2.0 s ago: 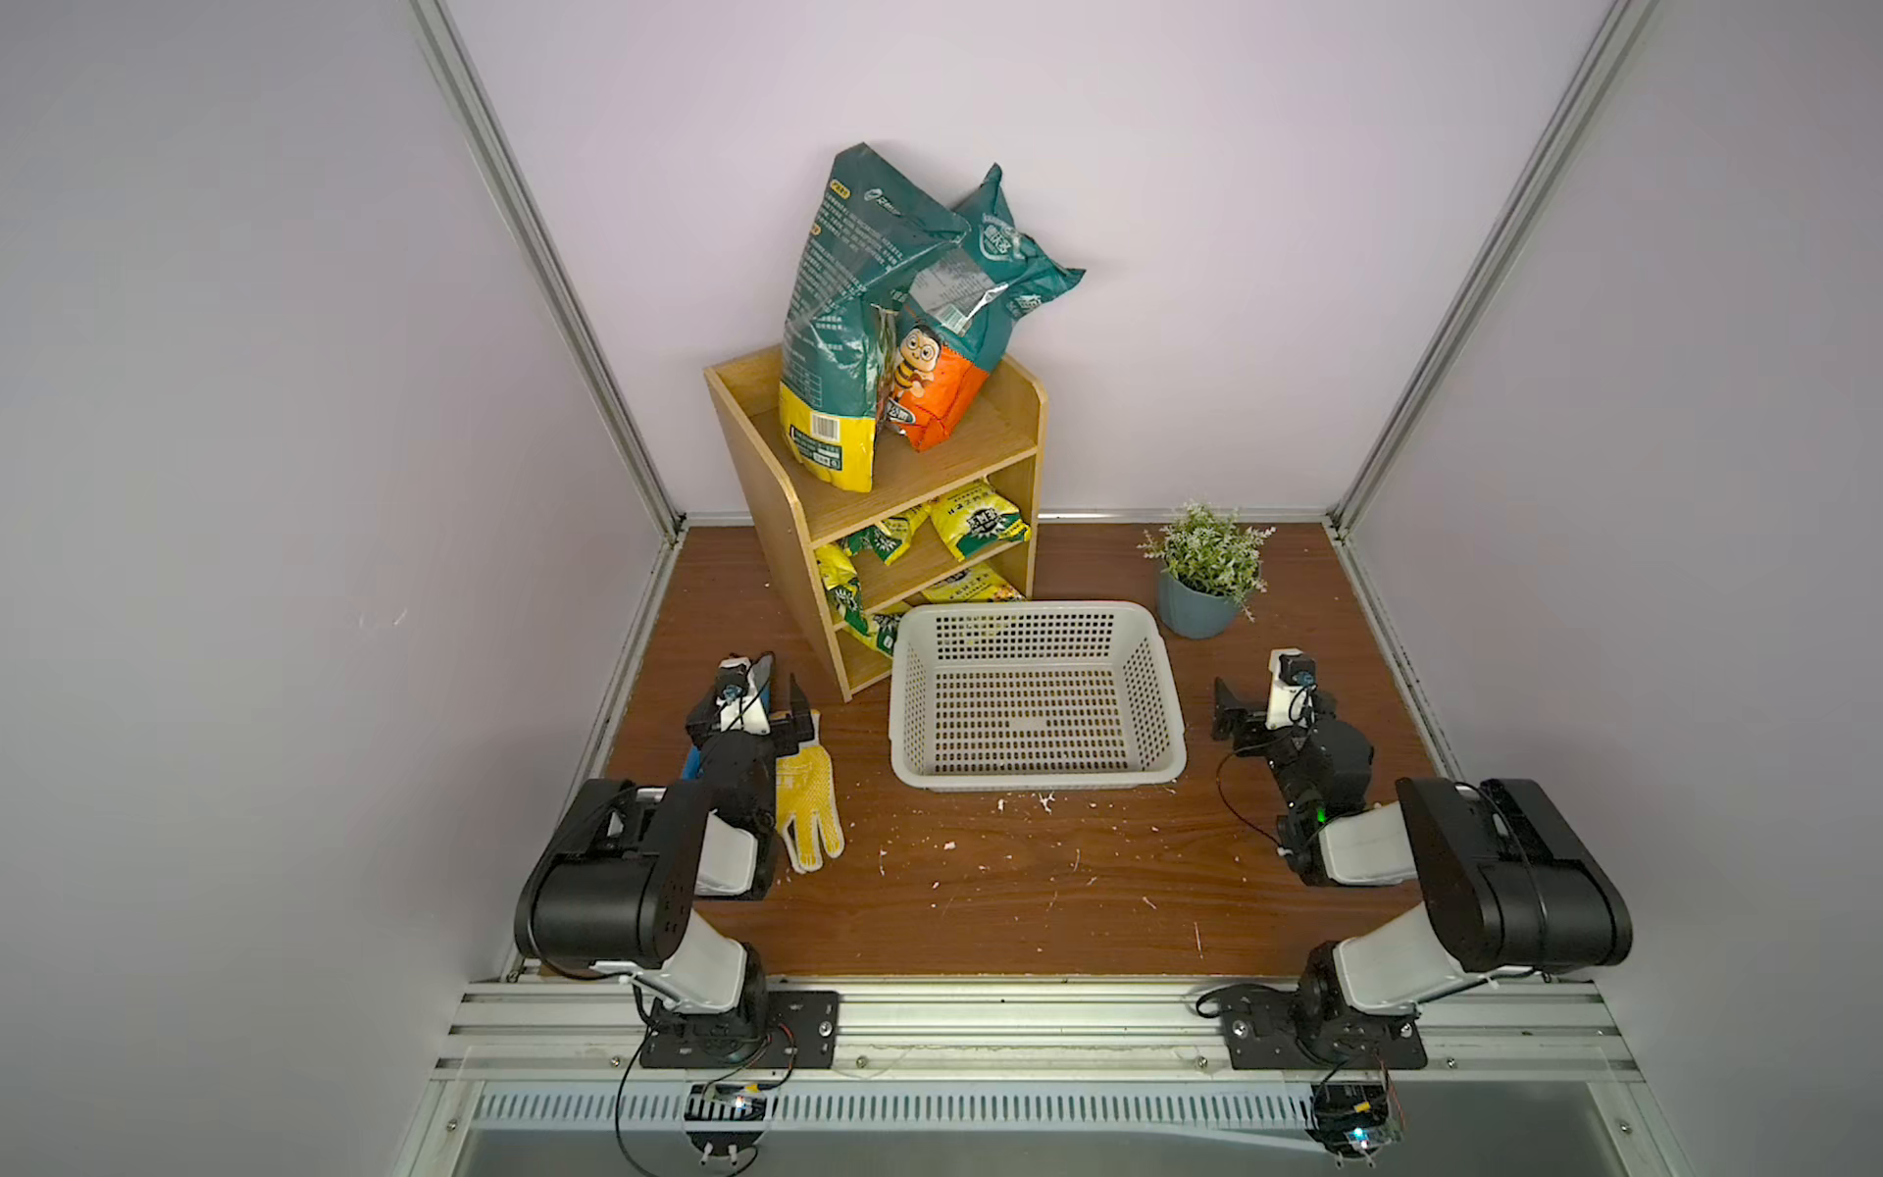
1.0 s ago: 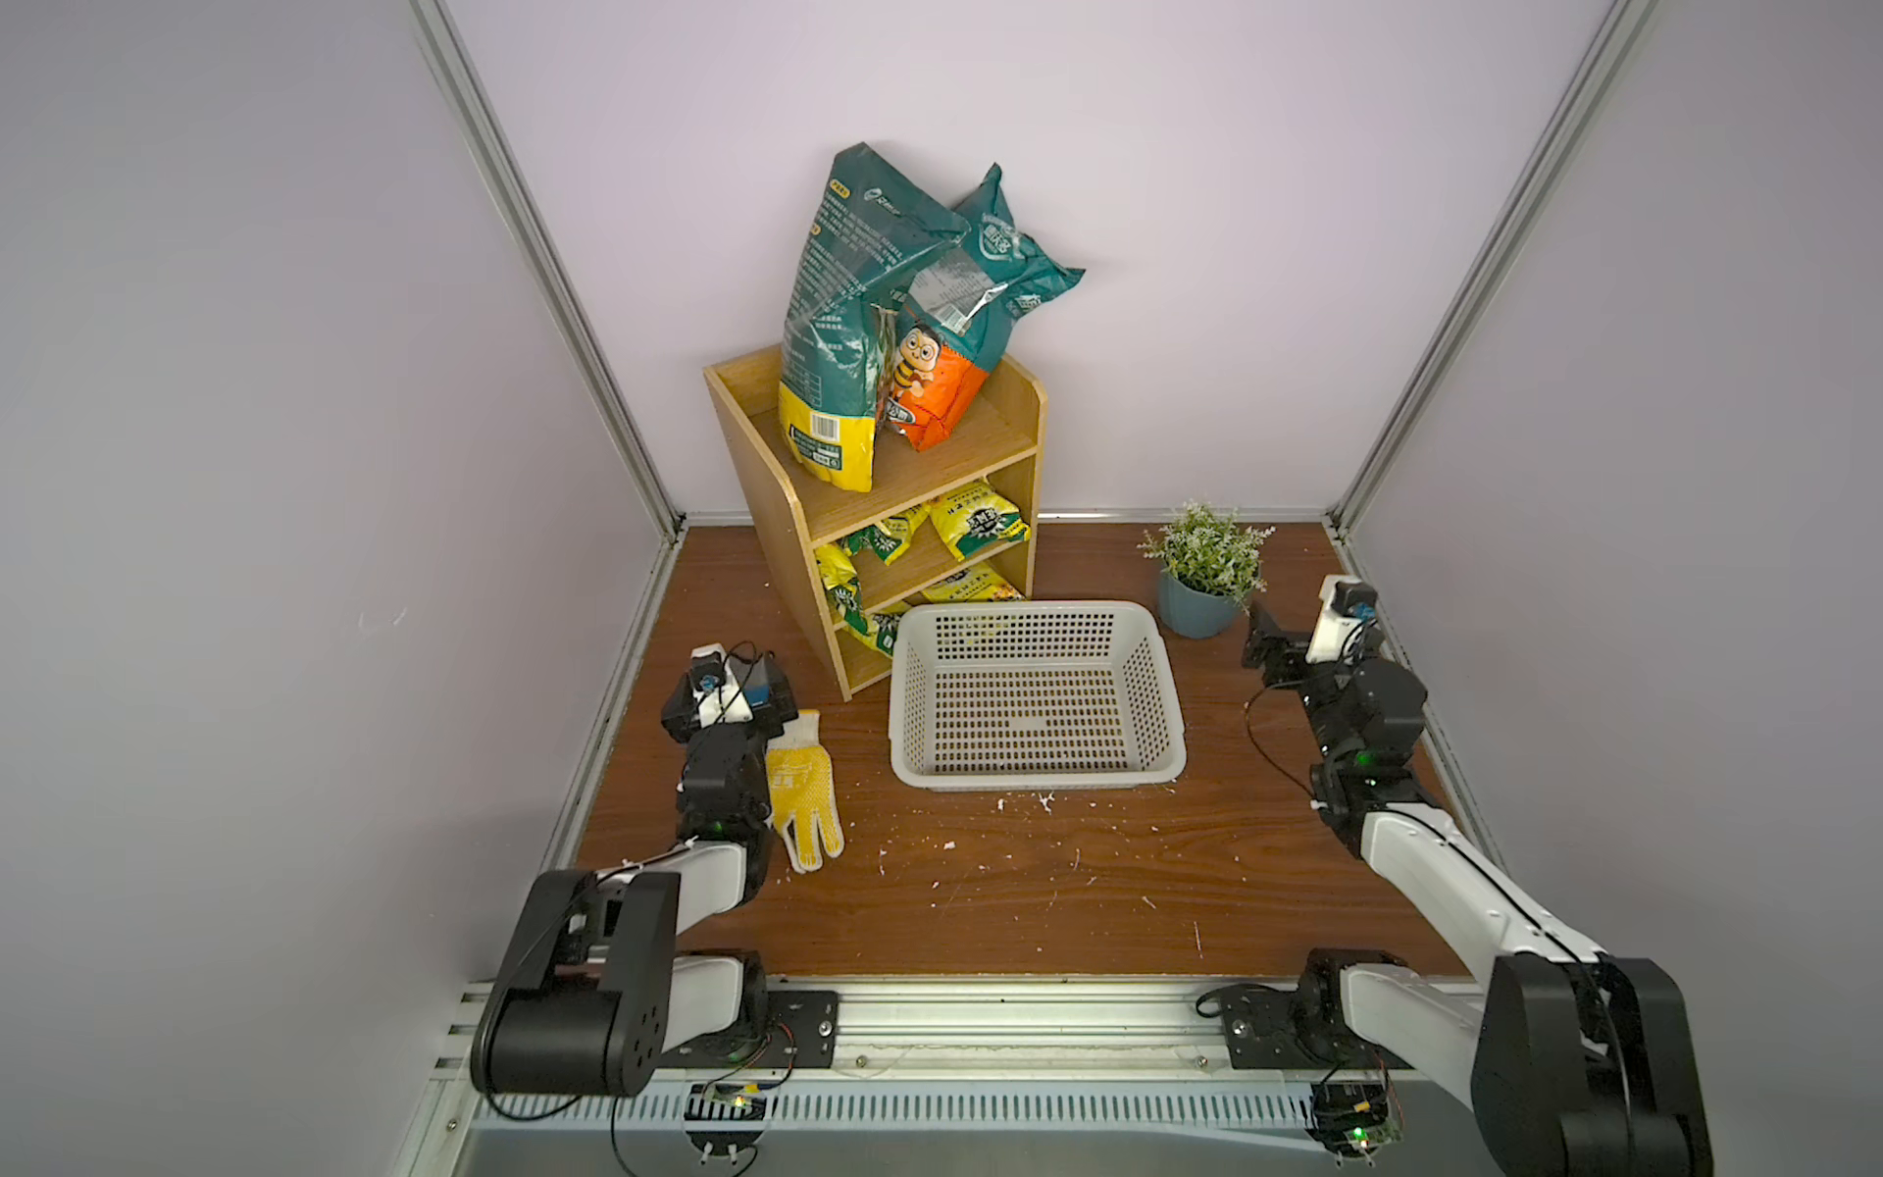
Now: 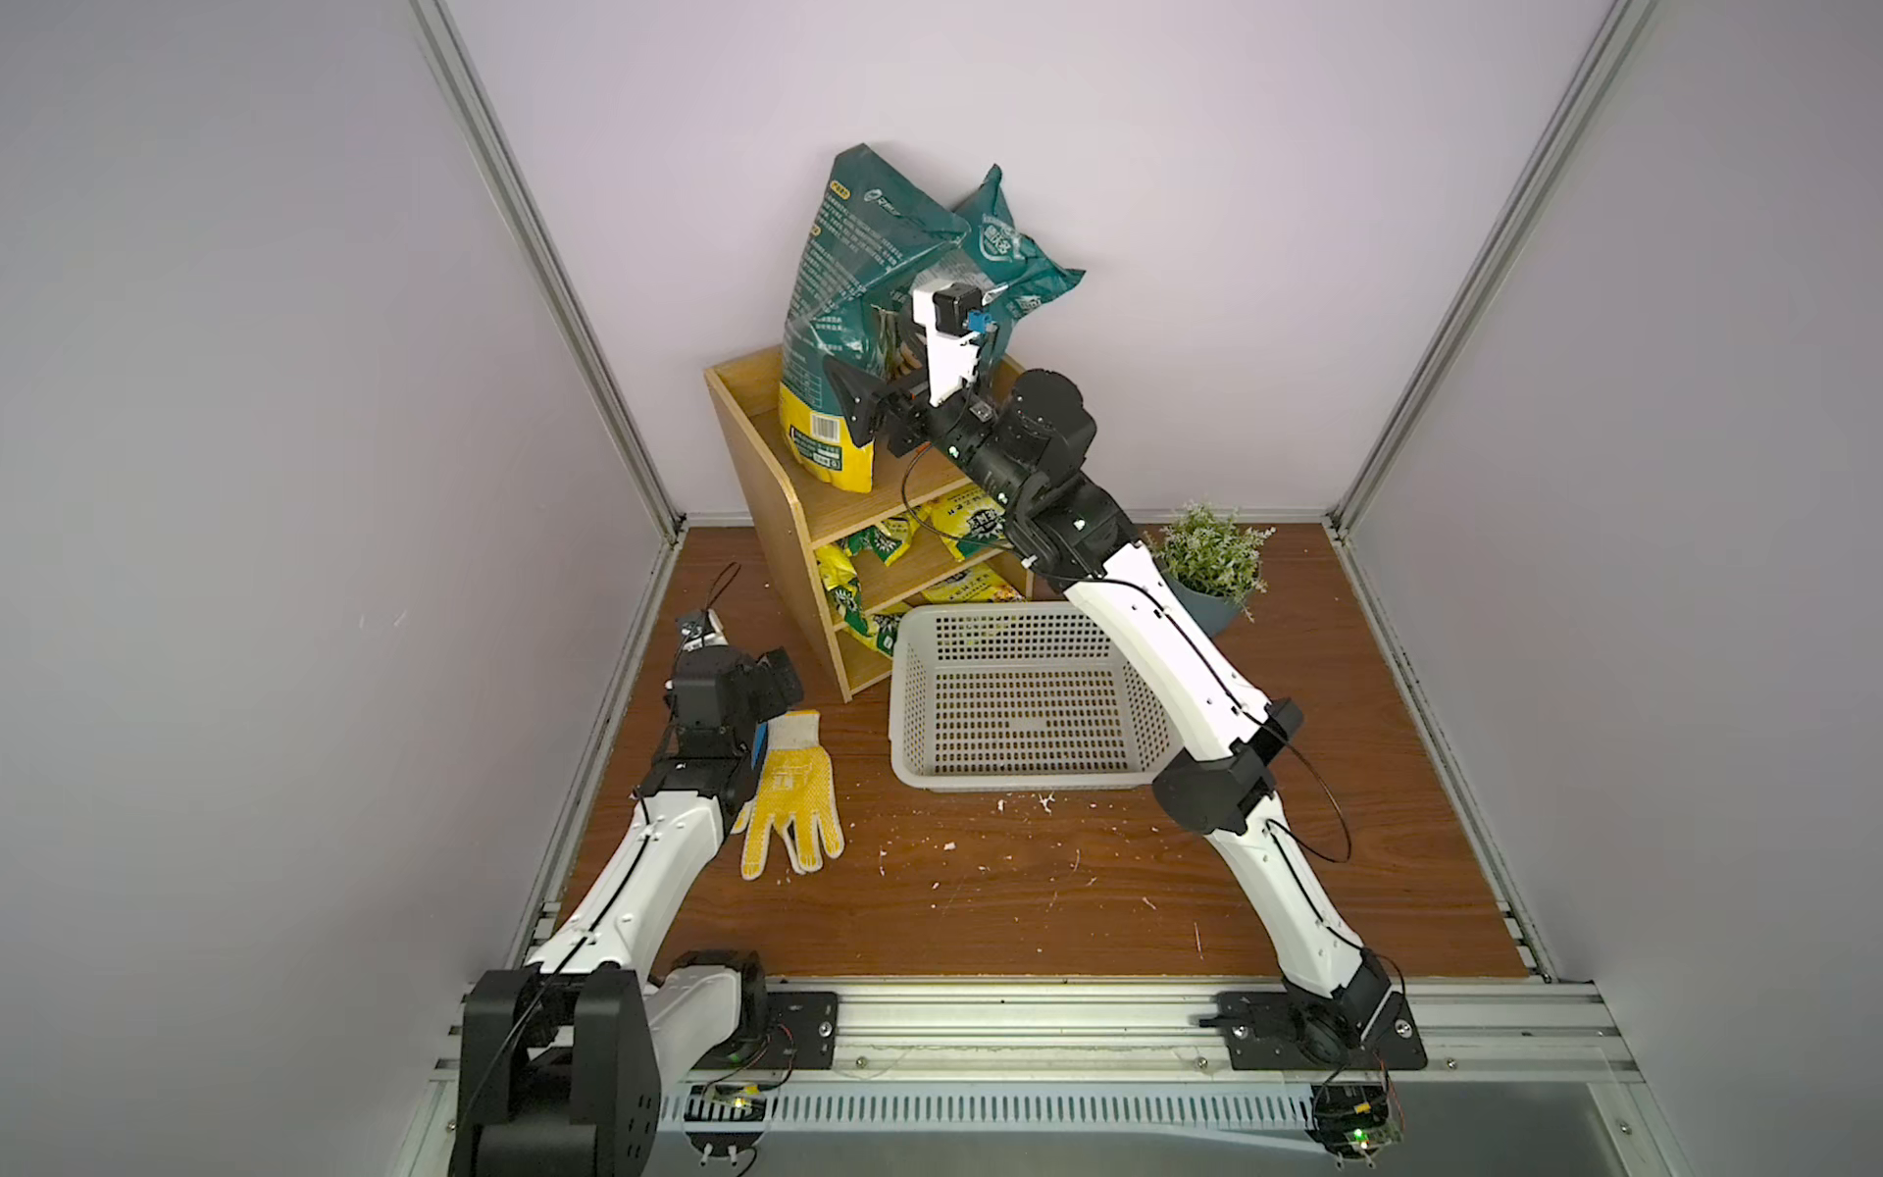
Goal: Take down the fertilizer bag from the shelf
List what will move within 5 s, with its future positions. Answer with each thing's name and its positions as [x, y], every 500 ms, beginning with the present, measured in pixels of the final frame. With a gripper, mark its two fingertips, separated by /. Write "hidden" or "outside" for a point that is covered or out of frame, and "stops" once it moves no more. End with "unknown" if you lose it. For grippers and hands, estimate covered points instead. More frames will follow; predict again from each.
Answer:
large green and yellow bag: [853, 312] [837, 318] [820, 324] [803, 330] [972, 418] [1102, 516] [1085, 627] [1092, 630] stops
robot's left gripper: [707, 679]/[778, 652] [708, 667]/[779, 640] [708, 667]/[780, 640] [715, 668]/[786, 642] [752, 669]/[823, 652] [830, 680]/[900, 673] [907, 698]/[971, 691] [945, 675]/[1003, 666] [1007, 683]/[1062, 678] stops
robot's right gripper: [824, 361]/[898, 319] [815, 414]/[872, 390] [839, 405]/[846, 403] [844, 418]/[853, 412] [994, 411]/[1005, 402] [1118, 606]/[1128, 600] [1106, 692]/[1115, 687] [1125, 675]/[1155, 663] [1105, 548]/[1175, 536] [1045, 502]/[1104, 498] [1079, 511]/[1083, 510]

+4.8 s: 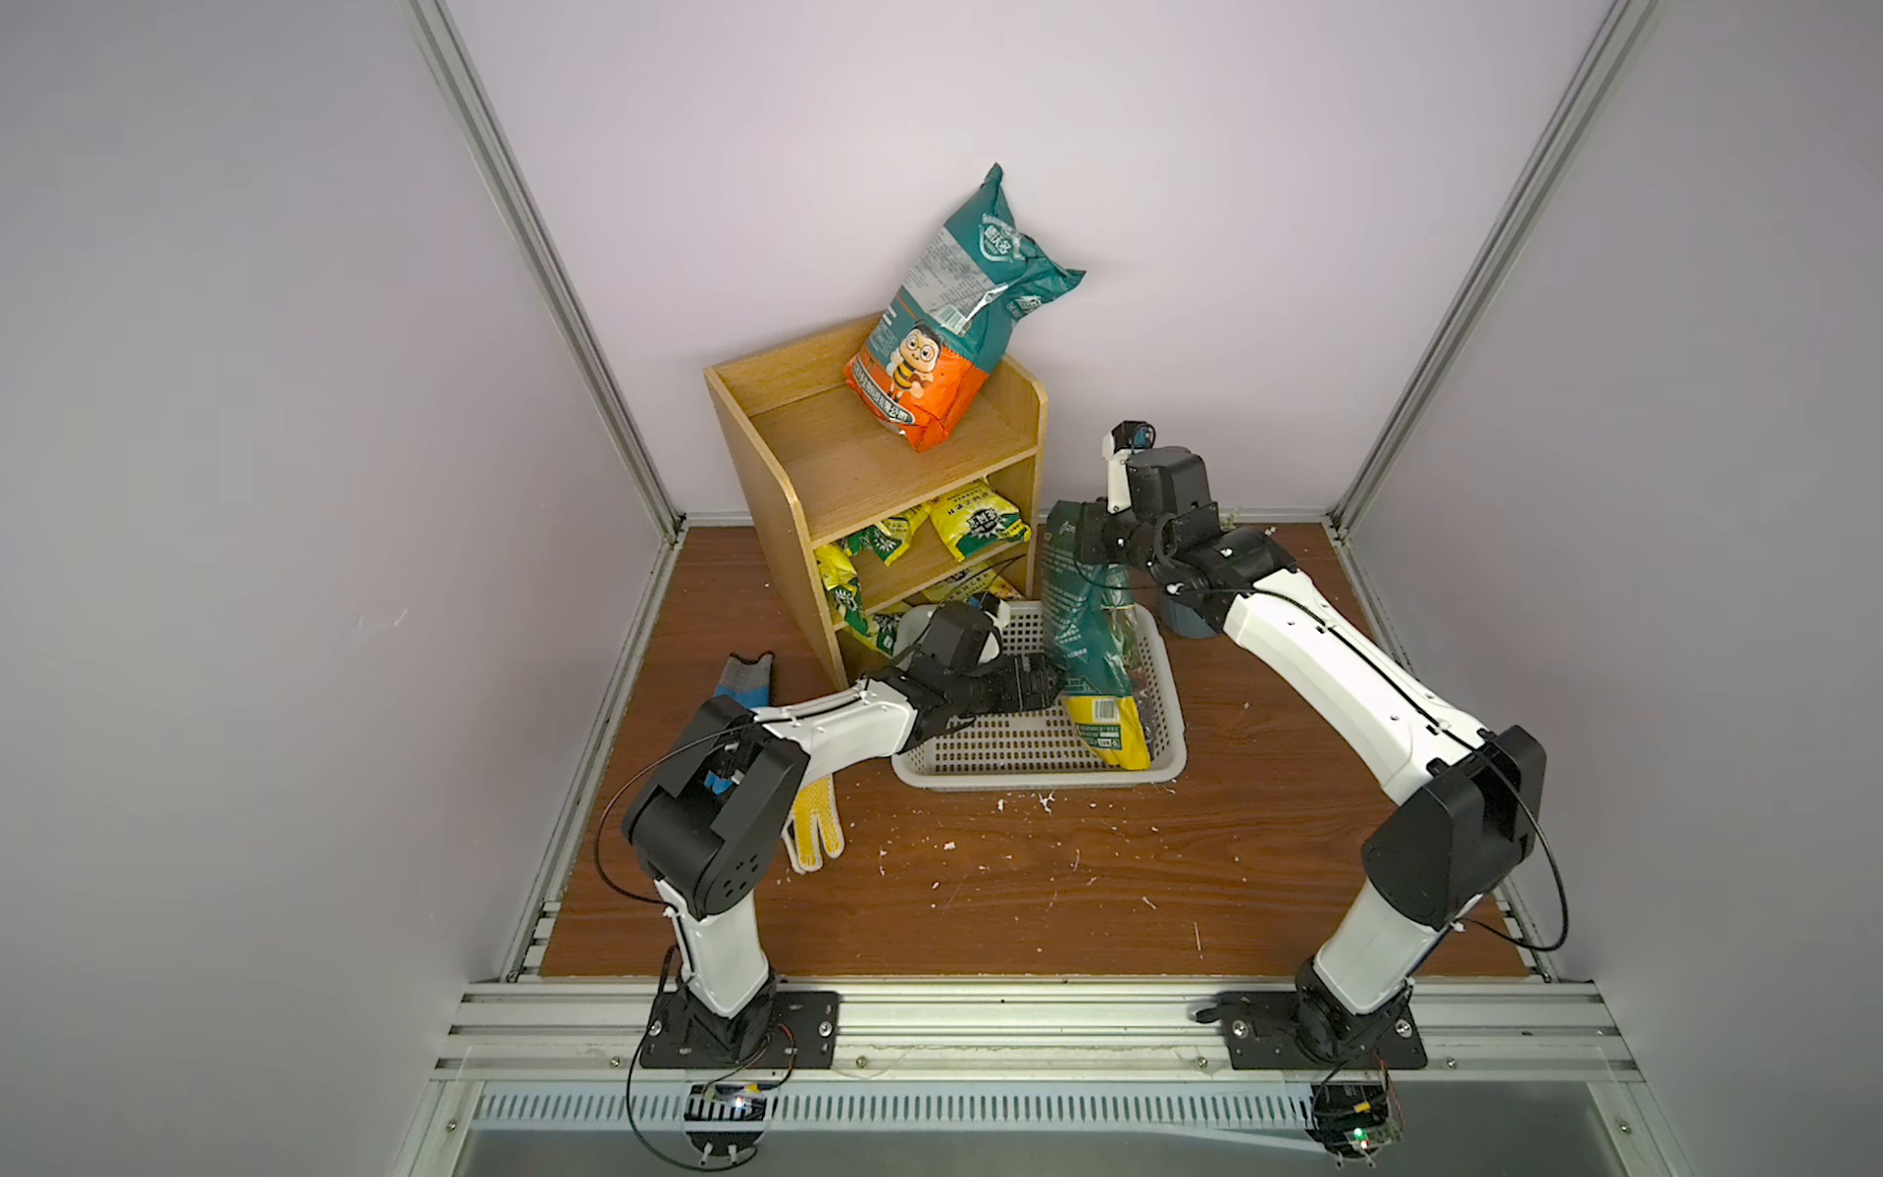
large green and yellow bag: [1095, 636] [1111, 631] [1128, 627] [1141, 624] stops
robot's left gripper: [1014, 687]/[1068, 681] [997, 722]/[1053, 716] [994, 729]/[1050, 723] [988, 729]/[1047, 725] [968, 630]/[1037, 640] [908, 688]/[979, 695] [895, 683]/[966, 688] stops
robot's right gripper: [1080, 513]/[1082, 513] [1092, 495]/[1095, 495] [1207, 612]/[1211, 612] [1184, 565]/[1227, 564] [1129, 434]/[1178, 421] [906, 390]/[946, 380] [906, 383]/[948, 386] [918, 374]/[945, 379] [919, 382]/[947, 386] [892, 400]/[943, 406] [901, 425]/[956, 429]

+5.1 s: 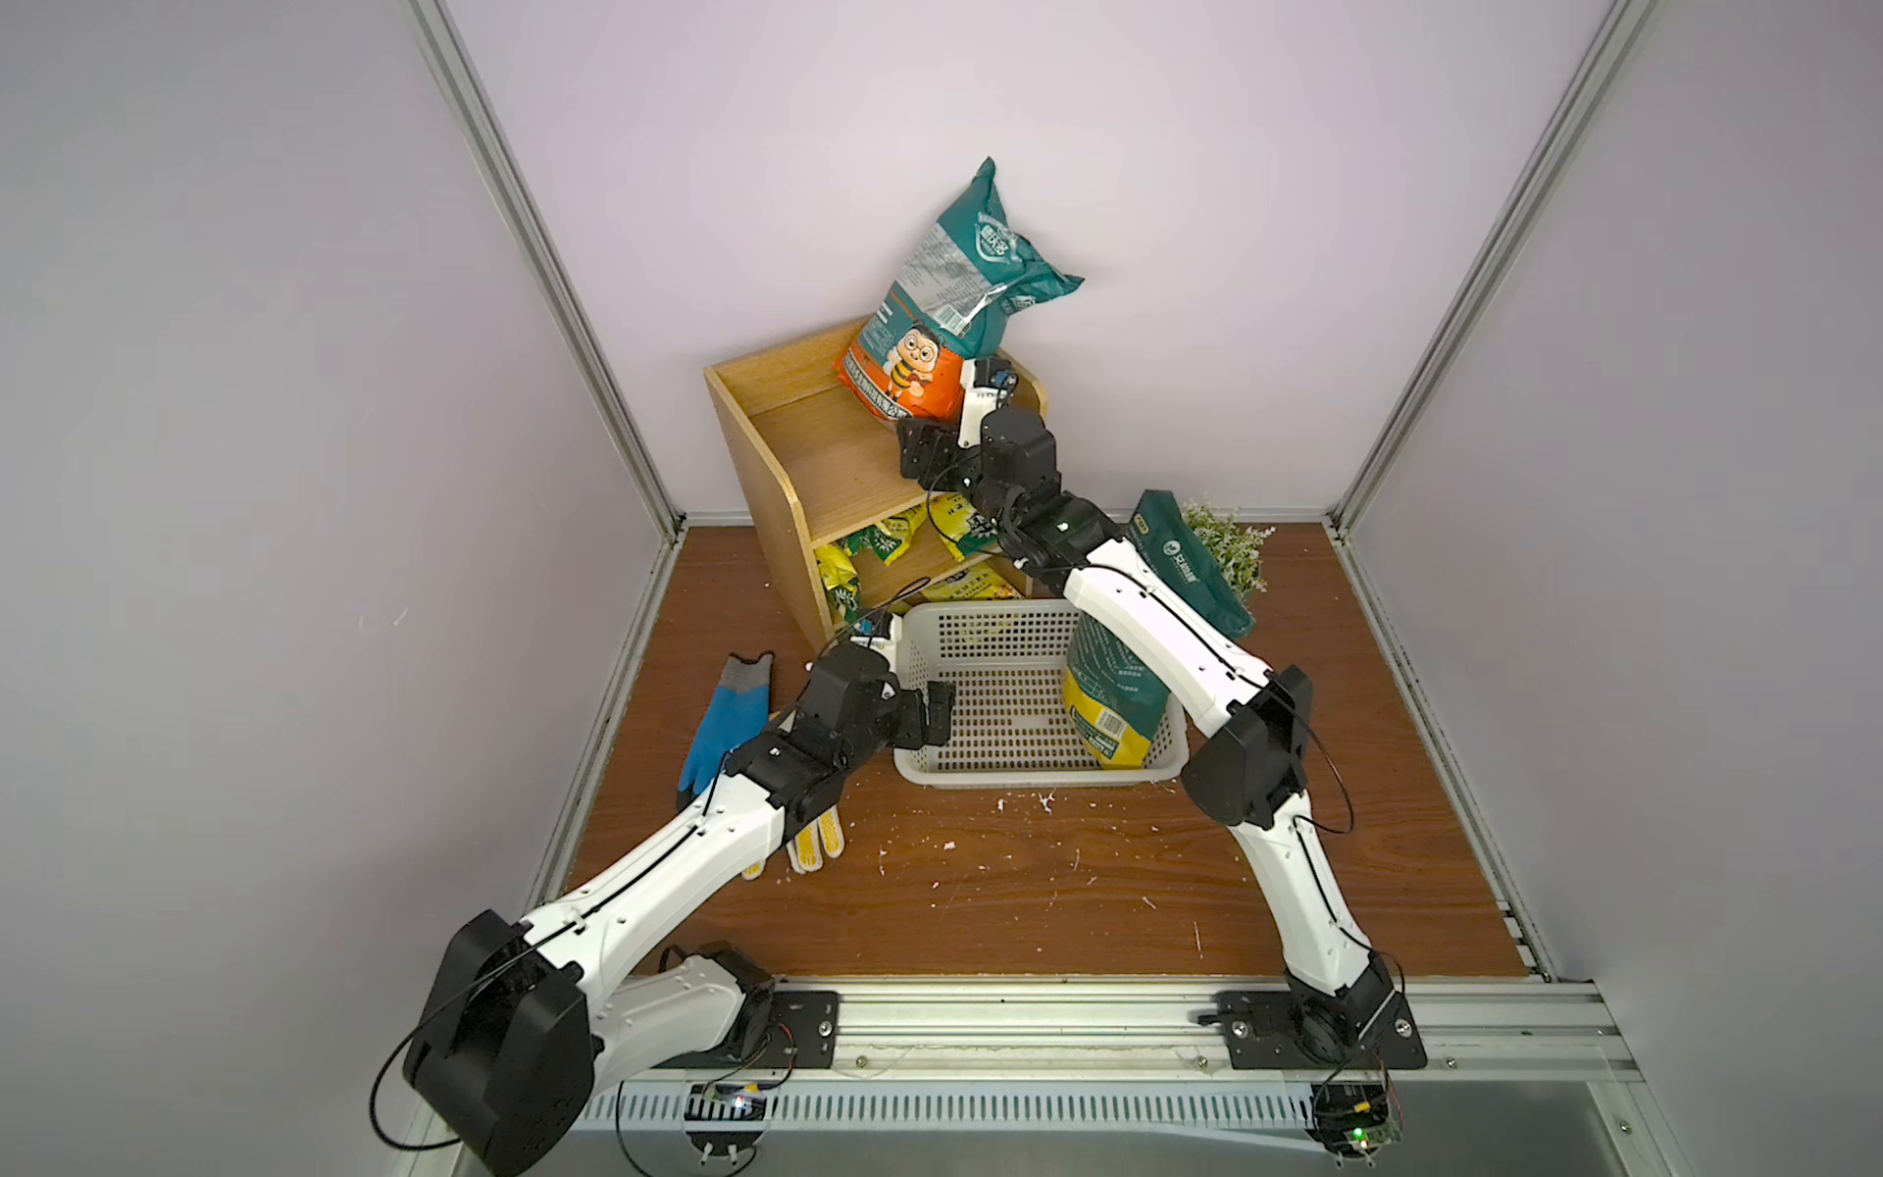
large teal and orange bag: [953, 303] [947, 303] [933, 356] [943, 371] [943, 370] [925, 363] [921, 362] [921, 362] [920, 362] [913, 362] [903, 385]
robot's left gripper: [882, 683]/[953, 689] [873, 682]/[945, 687] [862, 671]/[936, 675] [852, 660]/[928, 662] stops
robot's right gripper: [895, 421]/[952, 424] [905, 407]/[908, 407] [906, 471]/[911, 470] [897, 484]/[964, 468] [993, 372]/[1051, 373] [965, 349]/[1006, 352] [966, 354]/[1017, 356] [925, 351]/[987, 341] [916, 358]/[967, 361] [938, 355]/[942, 355] [917, 371]/[922, 370]

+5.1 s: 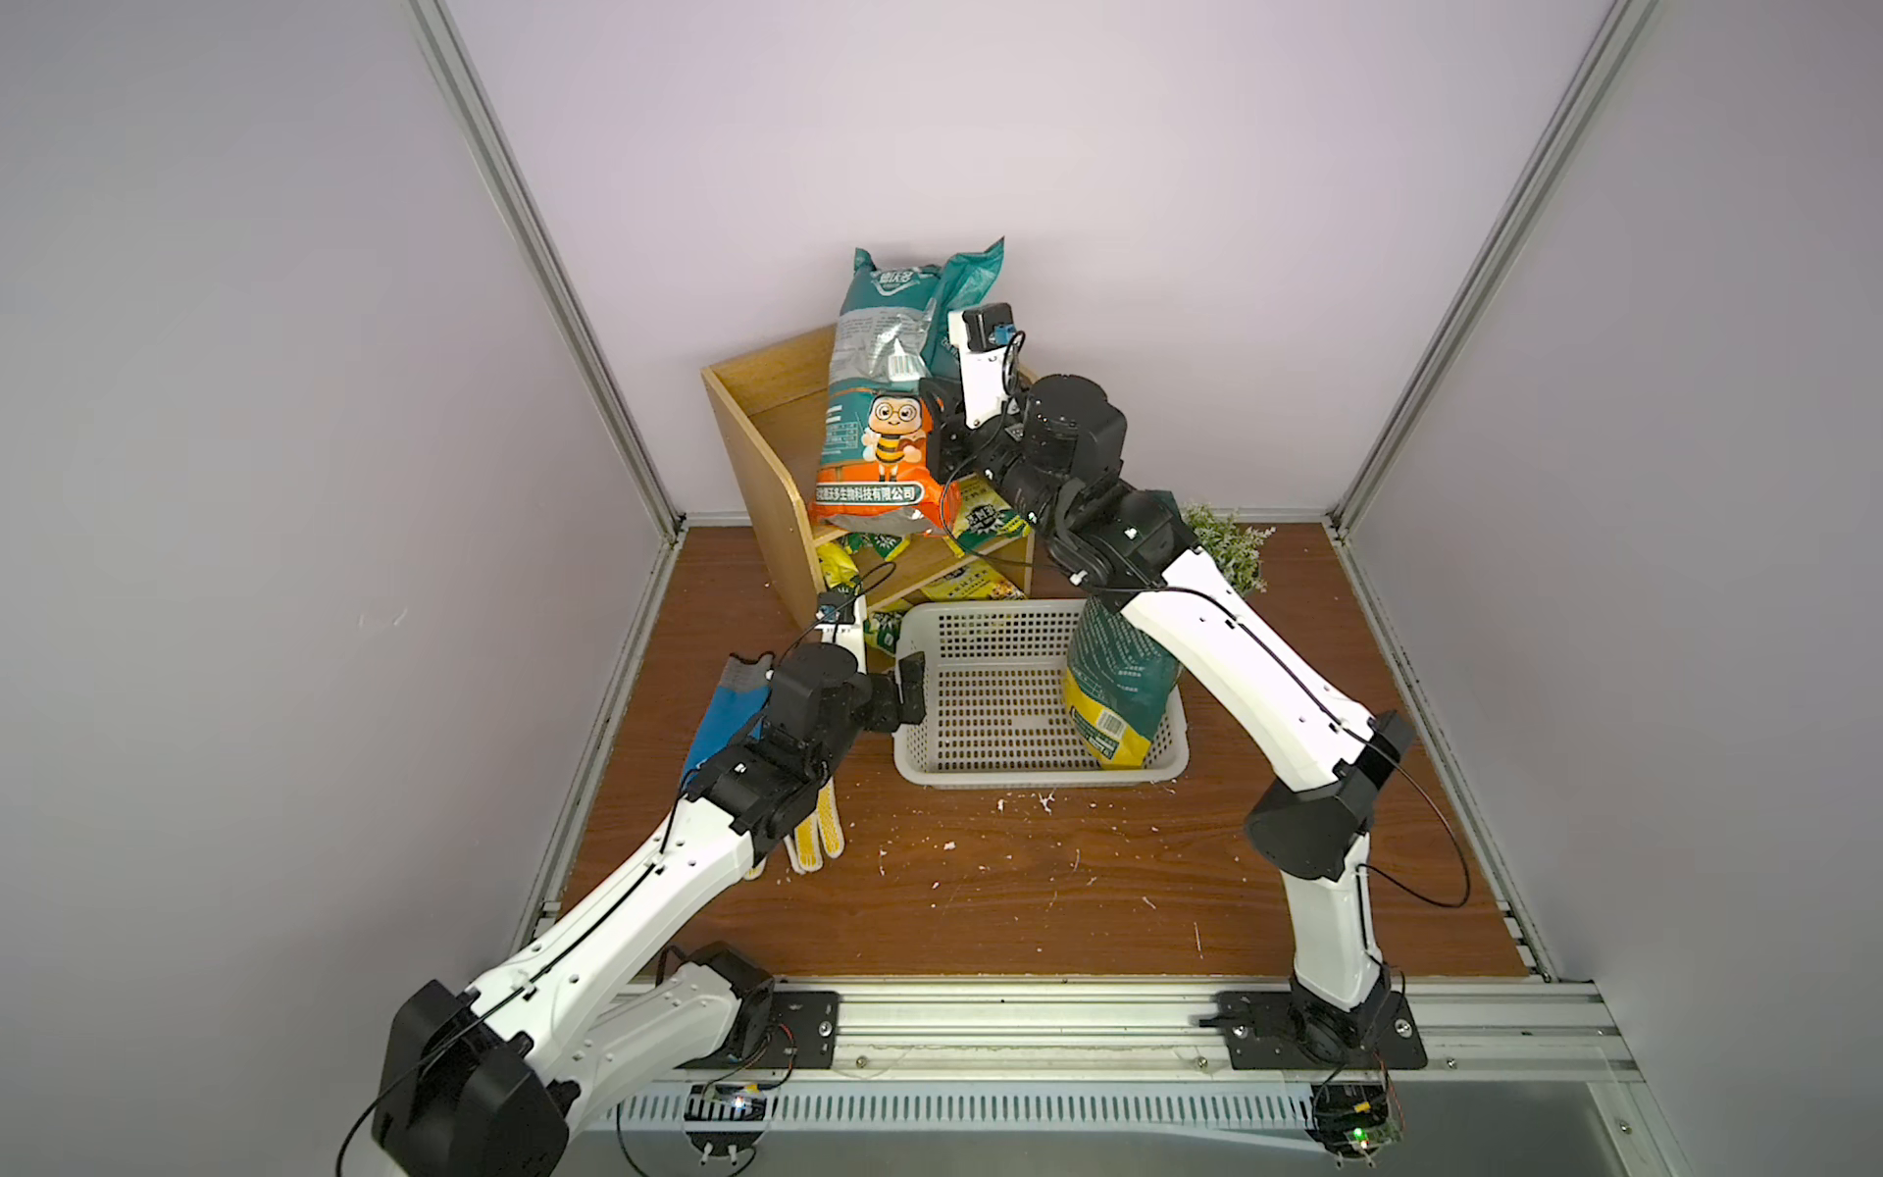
large green and yellow bag: [1148, 627] [1148, 627] [1148, 627] [1174, 624] [1174, 624] [1174, 624] [1174, 624] [1177, 624] [1180, 627] [1192, 633] [1197, 647]
large teal and orange bag: [900, 391] [1036, 471] [1050, 559] [1045, 653] [1048, 653] [1045, 653] [1045, 653] [1048, 653] [1074, 644] [1074, 662] [1065, 668]
robot's left gripper: [844, 653]/[921, 656] [852, 648]/[928, 651] [880, 665]/[951, 666] [901, 670]/[967, 668] [917, 690]/[981, 687] [906, 698]/[972, 698] [891, 712]/[958, 713] stops
robot's right gripper: [922, 373]/[928, 371] [1033, 454]/[1038, 452] [1050, 562]/[1055, 559] [1049, 663]/[1053, 661] [1034, 625]/[1093, 604] [1057, 505]/[1111, 501] [1041, 565]/[1087, 563] [1072, 575]/[1075, 575] [1105, 603]/[1108, 602] [1096, 635]/[1100, 634] [1093, 640]/[1097, 640]

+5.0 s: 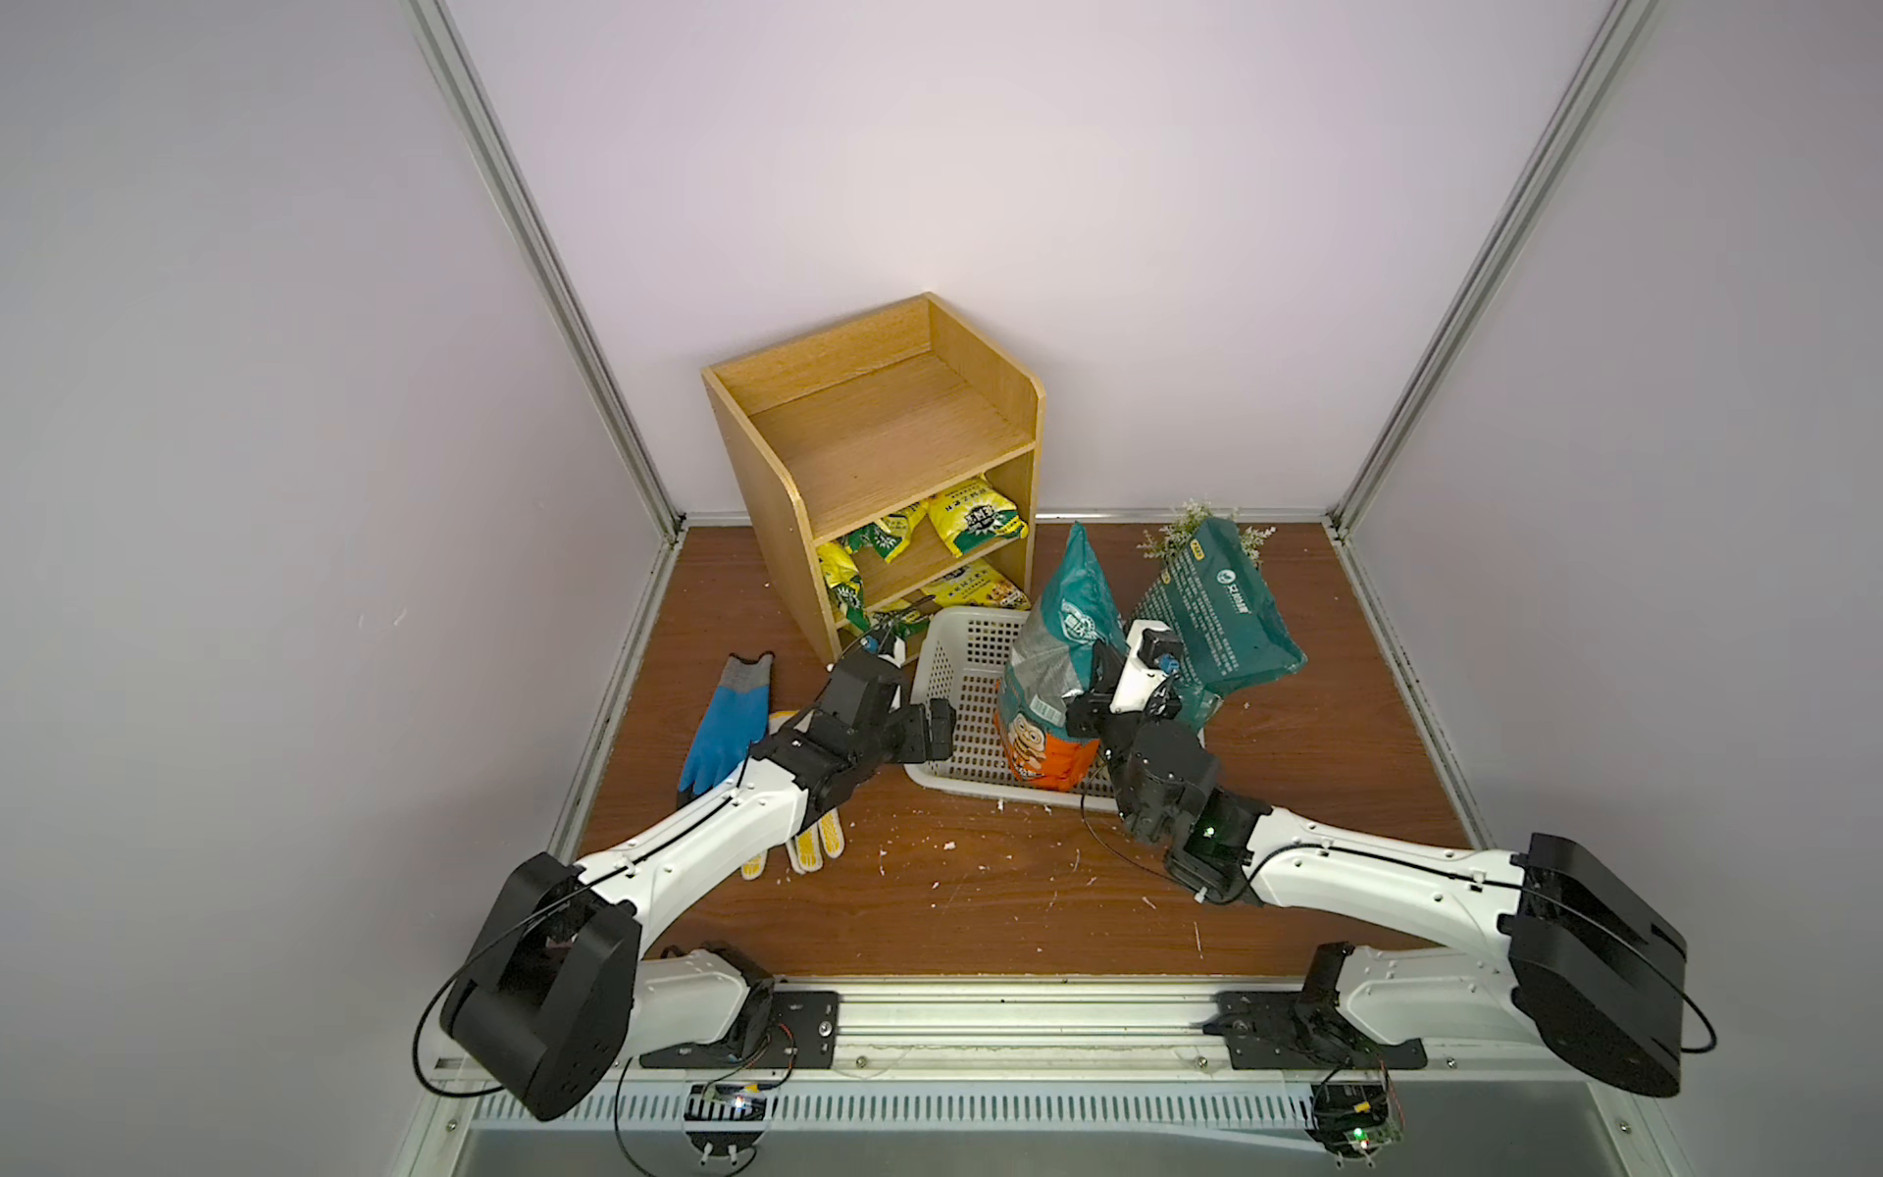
large green and yellow bag: [1197, 647] [1197, 647] [1201, 647] [1225, 647] [1251, 644] stops
large teal and orange bag: [1065, 668] [1065, 668] [1067, 669] [1081, 674] [1103, 677] stops
white plastic basket: [1056, 712] [1056, 712] [1059, 712] [1084, 716] [1112, 721] stops
small yellow packet: [977, 518] [977, 518] [977, 518] [977, 518] [977, 518] [977, 518] [977, 518] [980, 520] [989, 551] [998, 617] [1007, 640]
robot's left gripper: [886, 716]/[954, 715] [879, 714]/[949, 714] [931, 723]/[986, 726] [968, 754]/[1020, 752] [941, 731]/[1007, 727] [818, 729]/[884, 708] stops
robot's right gripper: [1093, 640]/[1097, 640] [1111, 642]/[1149, 643] [1122, 564]/[1170, 561] [1077, 570]/[1157, 560] [1001, 542]/[1040, 538] [942, 547]/[973, 554] [951, 543]/[979, 560] [964, 538]/[966, 539] [973, 528]/[975, 528] [988, 597]/[990, 597] [1011, 617]/[1014, 616]

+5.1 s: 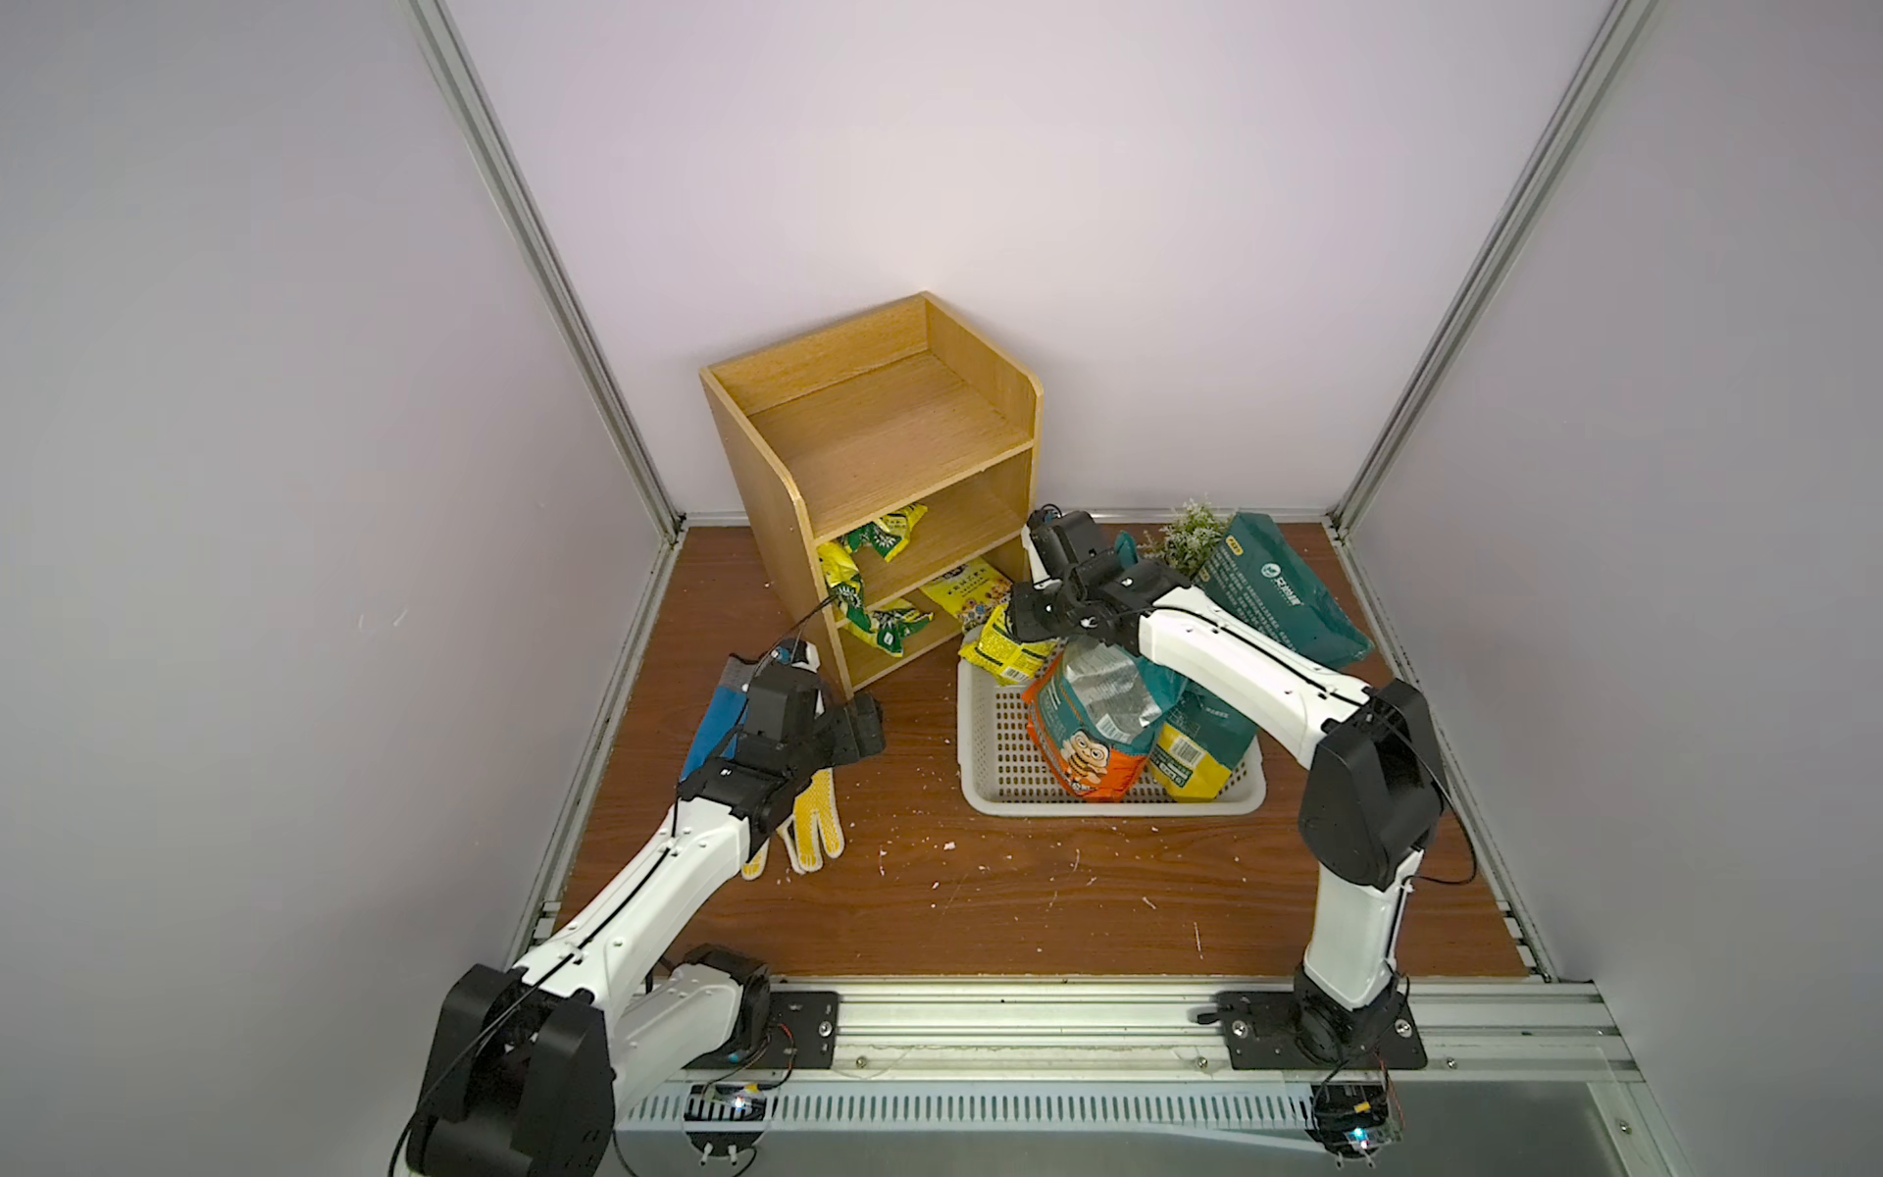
small yellow and green packet: [842, 583] [842, 583] [842, 583] [842, 583] [842, 583] [842, 582] [847, 580] [859, 589] [916, 630] [984, 678] [1012, 703]
robot's right gripper: [1017, 609]/[1020, 609] [1041, 604]/[1045, 604] [1044, 611]/[1047, 610] [966, 635]/[1011, 622] [844, 652]/[874, 625] [846, 627]/[879, 601] [852, 598]/[887, 572] [853, 582]/[856, 580] [952, 596]/[954, 594] [1022, 660]/[1025, 659] [1020, 665]/[1030, 663]

